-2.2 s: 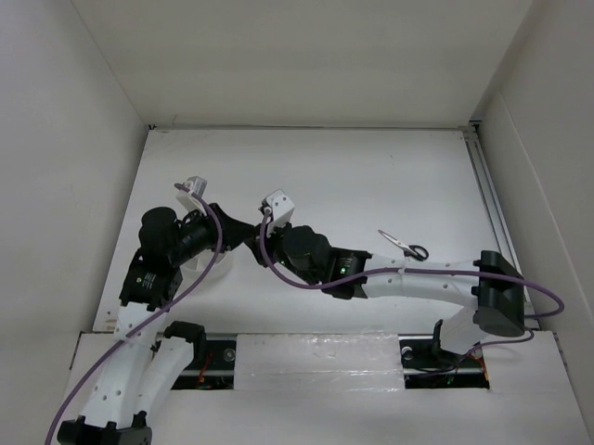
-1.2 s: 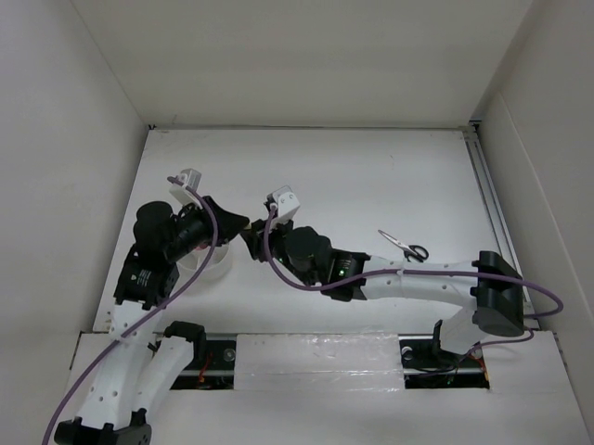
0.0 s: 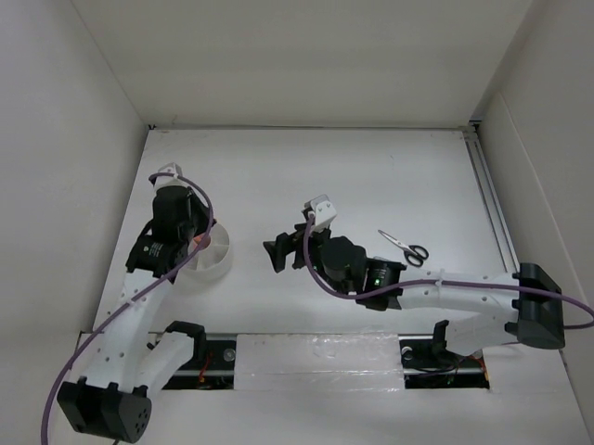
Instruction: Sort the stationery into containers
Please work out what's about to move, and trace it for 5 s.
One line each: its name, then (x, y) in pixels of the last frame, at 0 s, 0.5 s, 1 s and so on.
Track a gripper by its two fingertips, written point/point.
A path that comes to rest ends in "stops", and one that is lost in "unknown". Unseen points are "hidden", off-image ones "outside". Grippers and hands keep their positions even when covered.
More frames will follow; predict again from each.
robot's left gripper: (206, 212)/(208, 211) (207, 218)/(210, 217) (208, 223)/(210, 221) (210, 224)/(214, 222) (200, 223)/(224, 213) (201, 211)/(233, 201) stops
robot's right gripper: (264, 241)/(294, 225) (268, 245)/(298, 229) (271, 244)/(301, 228) (272, 245)/(301, 229) (276, 239)/(306, 226) (338, 237)/(367, 247) (379, 252)/(403, 273) (411, 242)/(431, 269) (393, 244)/(408, 272) (388, 245)/(396, 272) (395, 256)/(399, 280)

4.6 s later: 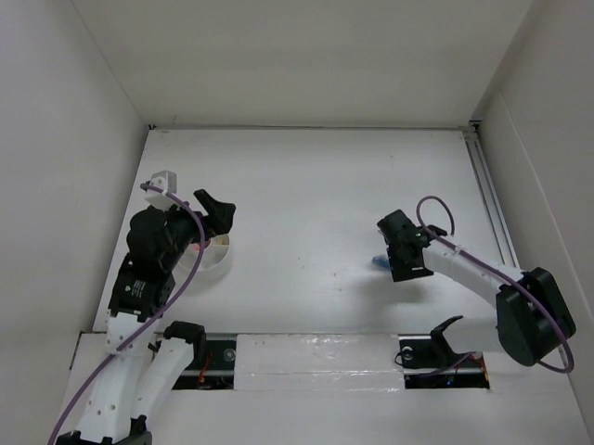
blue translucent stationery case: (387, 265) (387, 265) (386, 264) (381, 264) (372, 254) (332, 229) (284, 212) (256, 215) (248, 226) (243, 229) (213, 222)
robot's left gripper: (201, 211)/(233, 205) (200, 211)/(232, 205) (201, 211)/(233, 205) (201, 212)/(233, 206) (202, 213)/(234, 208) (231, 212)/(258, 218) (243, 218)/(266, 225) (238, 216)/(261, 221) (241, 216)/(255, 219) (248, 220)/(250, 220) (225, 214)/(228, 213)
robot's right gripper: (390, 246)/(396, 272) (395, 257)/(399, 280) (394, 259)/(399, 272) (389, 261)/(392, 268) (381, 256)/(385, 264) (345, 217)/(352, 223) (292, 186)/(301, 189) (251, 201)/(261, 201) (245, 205)/(254, 205) (237, 209)/(247, 208) (243, 210)/(266, 207)

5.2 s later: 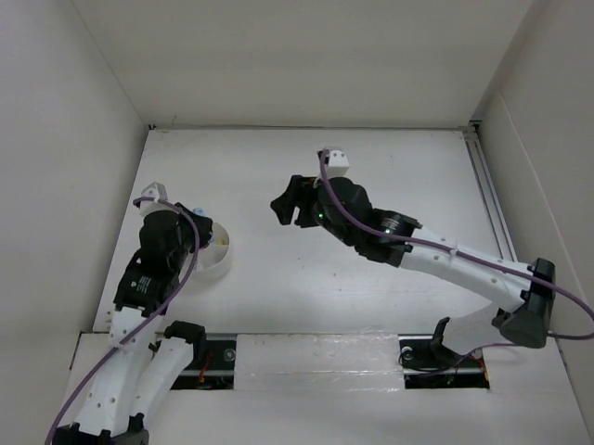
blue translucent stationery case: (198, 217) hidden hidden hidden (126, 148) hidden (173, 243) (177, 245) (177, 247) (179, 250) (185, 254)
robot's left gripper: (206, 221)/(208, 219) (180, 226)/(182, 224) (174, 227)/(177, 225) (155, 141)/(158, 139) (116, 165)/(119, 162) (160, 236)/(163, 234) (172, 240)/(175, 238) (176, 242)/(179, 240) (176, 245)/(178, 243) (179, 248)/(181, 245) (182, 249)/(186, 246)
robot's right gripper: (272, 203)/(295, 201) (310, 213)/(331, 209) (333, 212)/(352, 208) (337, 212)/(354, 208) (340, 211)/(356, 208) (338, 213)/(354, 209) (342, 210)/(358, 206) (346, 208)/(362, 204) stops

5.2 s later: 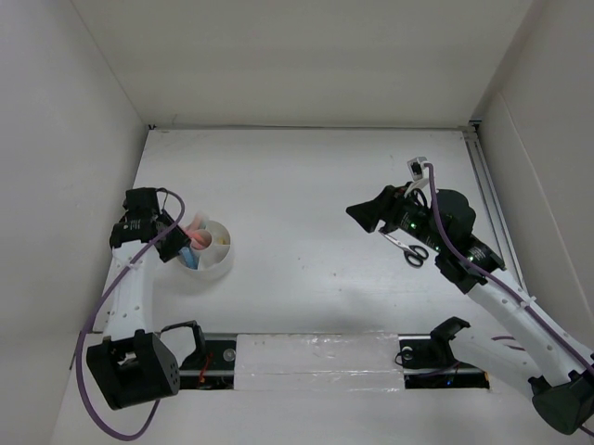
black-handled scissors: (407, 248) (407, 248) (407, 248) (407, 248) (407, 248) (407, 248) (405, 248) (406, 250) (401, 232) (353, 223) (298, 218)
robot's left gripper: (180, 250)/(186, 245) (160, 252)/(189, 228) (147, 245)/(176, 218) (202, 204)/(228, 193) (246, 203)/(272, 200) (249, 202)/(274, 204) (249, 202)/(274, 204) (249, 202)/(274, 204) (252, 203)/(276, 207) (270, 210)/(289, 220) (268, 209)/(289, 219)
robot's right gripper: (347, 208)/(362, 204) (347, 206)/(363, 203) (370, 198)/(394, 209) (437, 217)/(450, 240) (429, 234)/(434, 250) (418, 237)/(421, 251) (417, 240)/(420, 252) (420, 248)/(420, 250) (417, 236)/(417, 236) (343, 176)/(343, 176) (297, 197)/(297, 197)

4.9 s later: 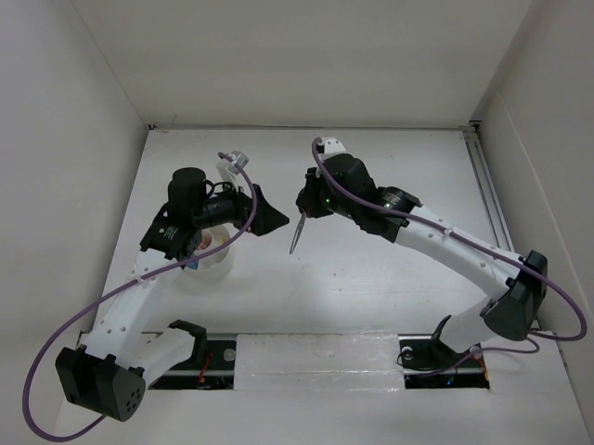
black-handled scissors: (303, 219) (275, 212) (264, 216) (261, 216) (259, 215) (252, 208) (230, 203) (223, 209) (235, 216) (248, 224) (251, 228)
robot's left gripper: (268, 209)/(289, 219) (271, 211)/(289, 221) (277, 215)/(281, 218) (275, 216)/(276, 217) (272, 214)/(274, 215) (269, 208)/(271, 208) (229, 191)/(231, 191) (220, 207)/(222, 208) (242, 214)/(244, 215) (260, 223)/(262, 224) (263, 228)/(264, 230)
robot's right gripper: (299, 200)/(299, 200) (272, 192)/(272, 192) (260, 199)/(260, 199) (257, 201)/(257, 201) (250, 197)/(262, 193) (264, 201)/(277, 198) (301, 211)/(312, 208) (313, 219)/(323, 215) (313, 214)/(313, 214) (291, 217)/(291, 217) (274, 205)/(274, 205)

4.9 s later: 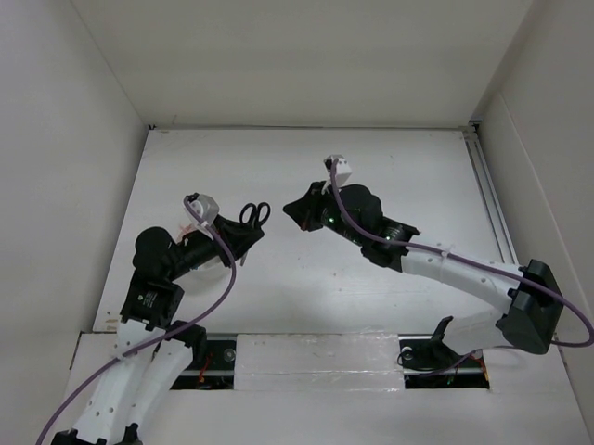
black-handled scissors: (251, 230) (251, 220) (246, 216) (228, 210) (216, 212) (221, 227) hidden hidden (228, 240) stops
robot's left gripper: (262, 228)/(263, 230) (262, 226)/(263, 227) (256, 223)/(258, 224) (229, 210)/(231, 210) (216, 213)/(218, 214) (225, 226)/(226, 226) (223, 235)/(225, 236) (224, 242)/(225, 243) (220, 244)/(222, 246) (198, 215)/(228, 231) (165, 206)/(207, 209)
robot's right gripper: (283, 208)/(283, 208) (254, 208)/(254, 208) (253, 211)/(253, 211) (303, 198)/(308, 198) (333, 195)/(337, 195) (343, 193)/(348, 194) (350, 192)/(354, 192) (351, 192)/(354, 192) (352, 191)/(355, 191) (347, 191)/(359, 192) (337, 196)/(367, 192)

